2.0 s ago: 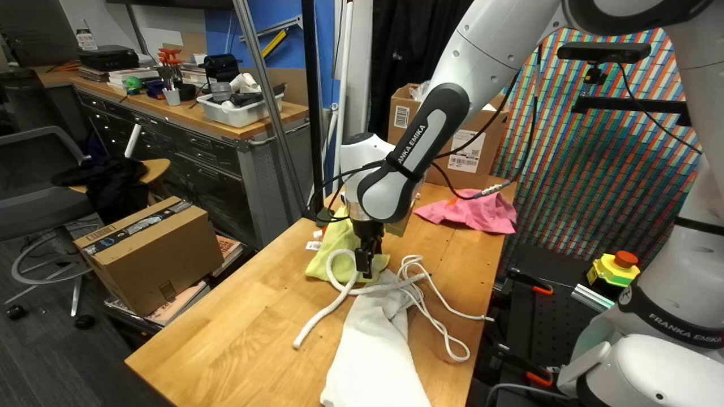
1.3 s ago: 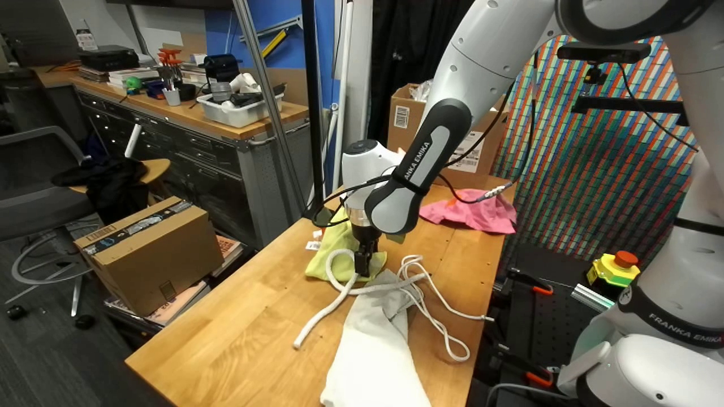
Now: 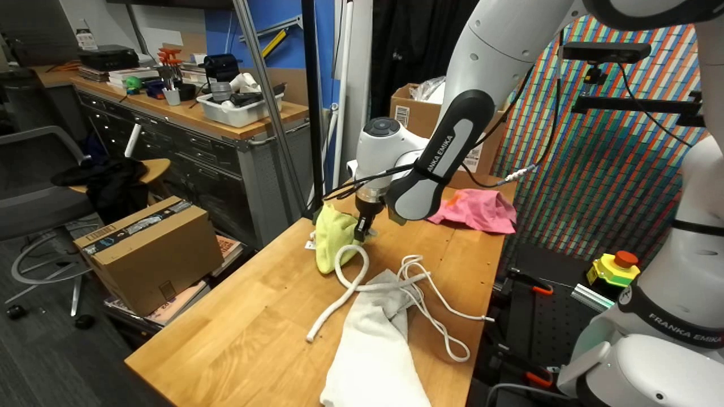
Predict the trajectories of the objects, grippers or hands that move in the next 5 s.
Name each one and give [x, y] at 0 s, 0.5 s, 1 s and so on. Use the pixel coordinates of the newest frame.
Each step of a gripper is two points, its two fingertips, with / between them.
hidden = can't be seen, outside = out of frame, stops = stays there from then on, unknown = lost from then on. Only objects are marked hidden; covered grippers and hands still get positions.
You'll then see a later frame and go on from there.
yellow cloth: [336, 236] [332, 217] [322, 210] [314, 225] [310, 261] [278, 288] [241, 315] [201, 338] [181, 341] [202, 339] [219, 341]
gripper: [365, 232]/[364, 235] [359, 198]/[357, 200] [343, 186]/[342, 189] [330, 200]/[329, 204] [325, 227]/[325, 232] [300, 239]/[300, 244] [253, 252]/[253, 258] [206, 274]/[206, 280] [173, 267]/[171, 273] [216, 265]/[216, 271] [240, 247]/[241, 275]

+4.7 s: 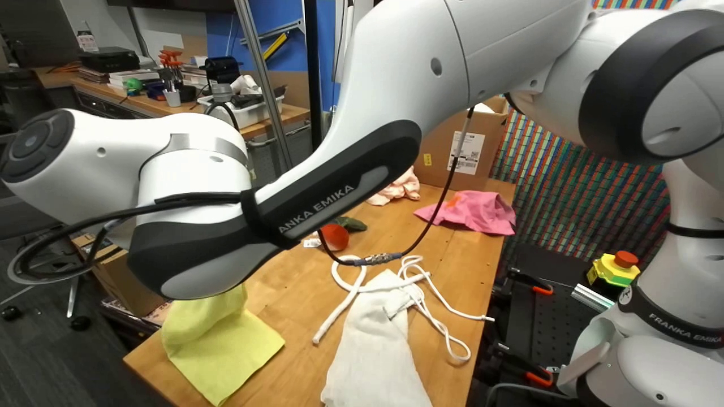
gripper: [234, 258]/[233, 273] [241, 238]/[242, 277] [269, 229]/[268, 267] [313, 226]/[309, 258] [372, 218]/[367, 244] [423, 231]/[419, 256] [433, 240]/[431, 266] [426, 244]/[428, 271] [418, 245]/[421, 272] [412, 246]/[415, 272] [413, 247]/[415, 273]

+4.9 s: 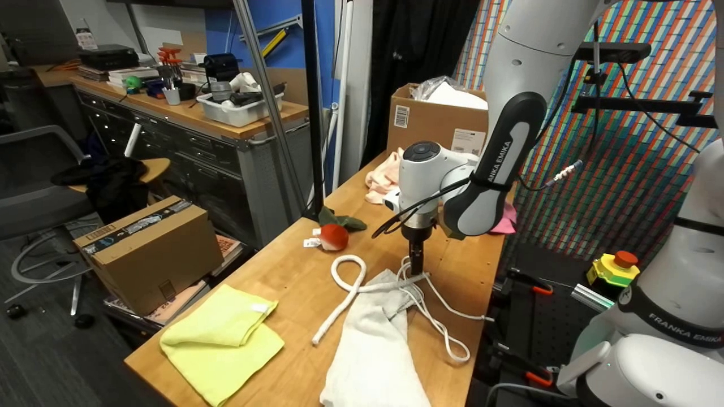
thin white cord: [437, 306] [436, 305] [435, 303] [431, 295] [424, 278] [409, 249] [396, 213] [392, 205] [393, 214] [400, 236] [414, 245]
gripper: [413, 247]/[415, 273] [413, 247]/[415, 272] [412, 256]/[413, 266] [410, 254]/[410, 256] [405, 236]/[405, 238] [399, 204]/[399, 206] [397, 166]/[396, 167] [401, 148]/[400, 150] [406, 176]/[405, 177] [430, 206]/[430, 208] [456, 232]/[455, 234]

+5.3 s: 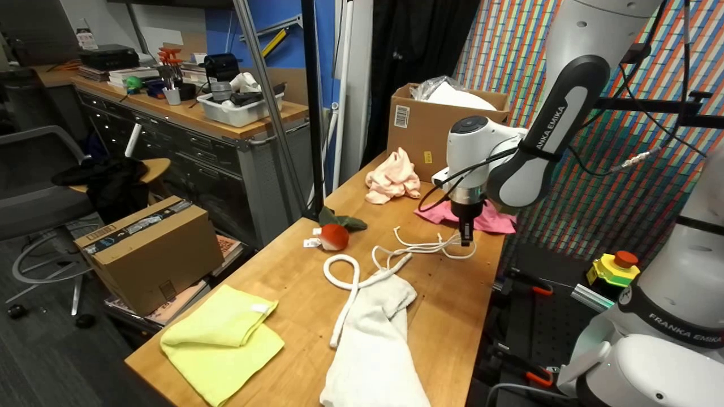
thick white rope: [354, 286] [354, 286] [354, 286] [354, 286] [354, 286] [354, 286] [354, 286] [354, 286] [357, 288] [367, 293] [379, 298]
white towel: [376, 349] [376, 349] [376, 349] [376, 349] [376, 349] [376, 349] [376, 349] [376, 349] [381, 354] [397, 361] [415, 367]
gripper: [465, 243]/[465, 245] [470, 245]/[472, 251] [462, 229]/[466, 249] [440, 228]/[447, 254] [420, 250]/[429, 281] [403, 269]/[408, 305] [395, 277]/[395, 313] [396, 288]/[395, 325] [401, 296]/[401, 333] [422, 326]/[432, 367] [440, 351]/[459, 396]

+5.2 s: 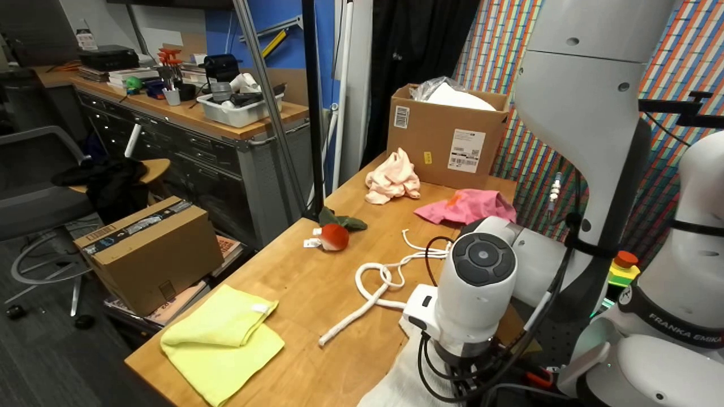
gripper: [438, 350]/[458, 396] [410, 316]/[424, 359] [399, 290]/[408, 331] [423, 297]/[435, 336] [420, 287]/[433, 323] [401, 266]/[411, 300] [385, 266]/[392, 299] [377, 274]/[381, 306] [376, 280]/[380, 311] stops

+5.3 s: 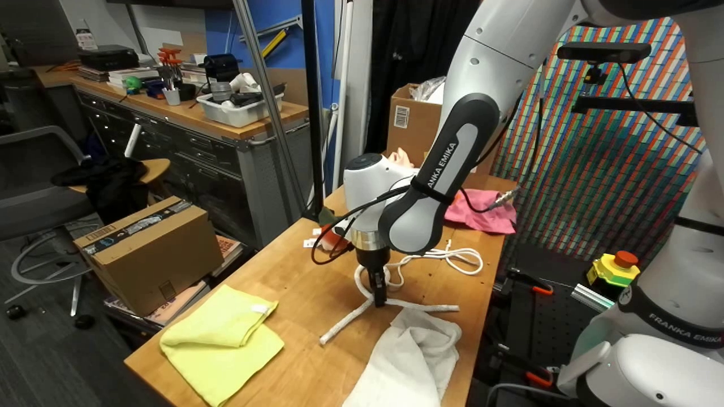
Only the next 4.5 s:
thick white rope: [381, 298] [375, 299] [369, 299] [363, 299] [355, 292] [346, 286] [333, 286] [319, 286] [311, 285] [308, 283]
gripper: [376, 287]/[380, 305] [376, 296]/[377, 299] [374, 300]/[375, 304] [361, 308]/[362, 312] [349, 295]/[349, 299] [339, 294]/[337, 297] [322, 293]/[320, 297] [309, 289]/[306, 293] [302, 284]/[299, 288] [301, 280]/[297, 285]

